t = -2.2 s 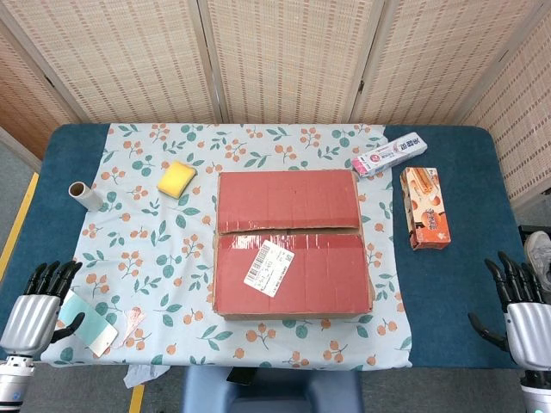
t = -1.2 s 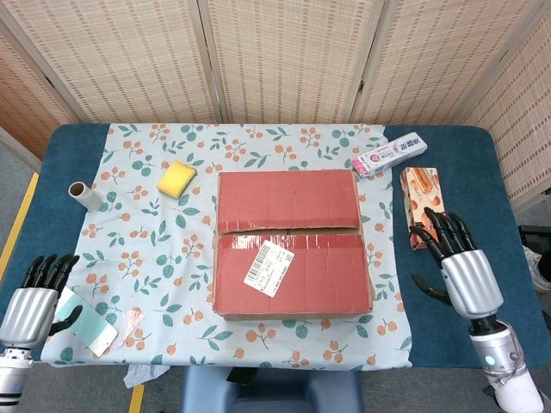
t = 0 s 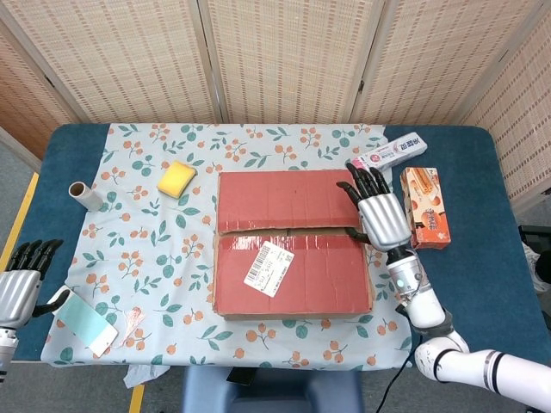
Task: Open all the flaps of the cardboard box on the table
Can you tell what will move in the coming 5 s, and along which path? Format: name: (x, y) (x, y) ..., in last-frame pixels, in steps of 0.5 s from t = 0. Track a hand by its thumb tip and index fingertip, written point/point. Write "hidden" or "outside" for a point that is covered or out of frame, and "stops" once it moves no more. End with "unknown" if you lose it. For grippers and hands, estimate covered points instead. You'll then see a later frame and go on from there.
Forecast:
red and brown cardboard box: (291, 244) (291, 244) (291, 236) (290, 233) (291, 243) stops
left hand: (68, 290)/(62, 240) (63, 290)/(55, 240) (56, 287)/(46, 237) (48, 283)/(36, 234) (46, 282)/(34, 234) (48, 282)/(36, 234) stops
right hand: (346, 229)/(337, 183) (339, 200)/(332, 150) (340, 156)/(337, 107) (346, 133)/(345, 85) (354, 157)/(352, 109) (363, 198)/(357, 150) (362, 225)/(355, 188) (357, 238)/(350, 216) (352, 245)/(342, 224) (352, 257)/(339, 231) (359, 269)/(341, 236)

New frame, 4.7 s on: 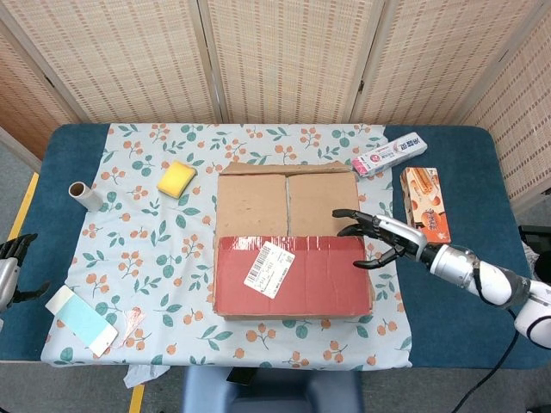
red and brown cardboard box: (291, 242) (291, 242) (292, 242) (292, 263) stops
left hand: (49, 282)/(38, 234) (51, 282)/(40, 235) (57, 284)/(47, 234) (62, 283)/(52, 233) (57, 284)/(48, 234) (49, 285)/(37, 235) (43, 286)/(30, 236) (40, 285)/(26, 236) (38, 284)/(24, 235) (38, 285)/(24, 236) (42, 283)/(30, 232)
right hand: (353, 263)/(337, 235) (363, 273)/(343, 237) (383, 337)/(355, 283) (402, 381)/(377, 325) (383, 332)/(361, 294) (323, 280)/(324, 252) (280, 259)/(292, 235) (266, 259)/(280, 236) (269, 261)/(285, 240) (280, 260)/(295, 239) (300, 254)/(316, 233)

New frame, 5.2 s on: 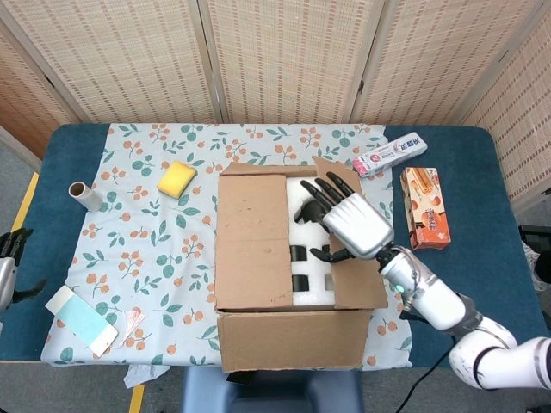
red and brown cardboard box: (294, 261) (314, 257) (300, 260) (300, 260) (300, 260) (300, 260) (300, 260) (300, 260) (298, 259) stops
left hand: (45, 281)/(33, 230) (55, 279)/(47, 230) (65, 271)/(53, 221) (113, 234)/(138, 220) (192, 233)/(212, 231) (254, 240)/(266, 243) (278, 243)/(285, 246) (288, 246)/(293, 246) (287, 243)/(292, 242) (282, 237)/(290, 231) (268, 227)/(279, 216)
right hand: (310, 250)/(328, 231) (373, 260)/(397, 240) (412, 264)/(429, 241) (449, 279)/(463, 254) (502, 298)/(514, 270) outside outside outside outside outside outside

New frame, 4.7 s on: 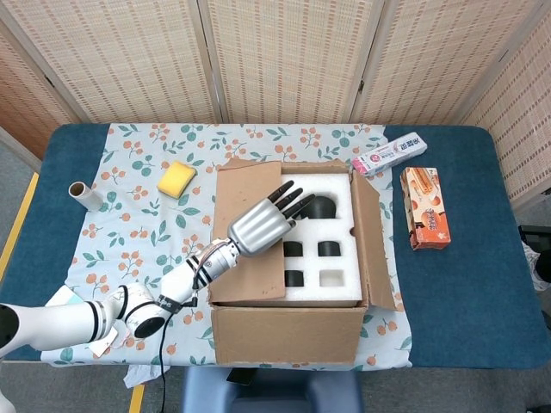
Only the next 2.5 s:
red and brown cardboard box: (296, 256) (295, 255) (295, 255) (284, 253) (278, 253) (288, 256)
left hand: (279, 234)/(290, 226) (261, 223)/(272, 209) (226, 204)/(238, 187) (180, 198)/(195, 177) (133, 197)/(150, 169) (92, 210)/(105, 170)
right hand: outside outside (535, 316)/(548, 280) (515, 307)/(524, 270) (494, 295)/(503, 256) (478, 280)/(493, 231)

